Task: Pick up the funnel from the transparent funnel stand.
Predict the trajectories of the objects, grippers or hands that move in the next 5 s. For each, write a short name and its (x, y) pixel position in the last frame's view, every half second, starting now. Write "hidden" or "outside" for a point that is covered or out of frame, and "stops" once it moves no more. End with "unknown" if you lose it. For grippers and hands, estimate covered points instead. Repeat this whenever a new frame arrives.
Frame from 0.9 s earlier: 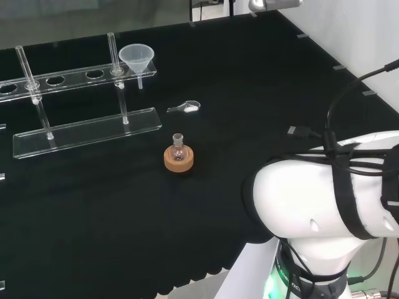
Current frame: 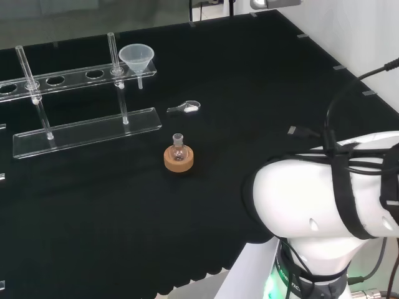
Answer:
robot's hand: outside outside outside outside (140, 8) (134, 23) (126, 35) (120, 43) (120, 48) (120, 50) (122, 53)

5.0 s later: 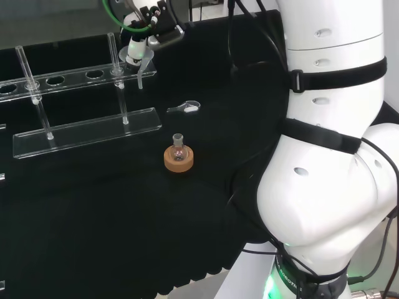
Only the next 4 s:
translucent plastic funnel: (137, 62) (137, 63) (138, 65) (137, 64) (137, 65) (139, 68) (142, 61) (143, 45) (140, 19)
robot's hand: (122, 53) (123, 55) (123, 57) (121, 51) (120, 53) (122, 56) (124, 55) (127, 44) (124, 9)

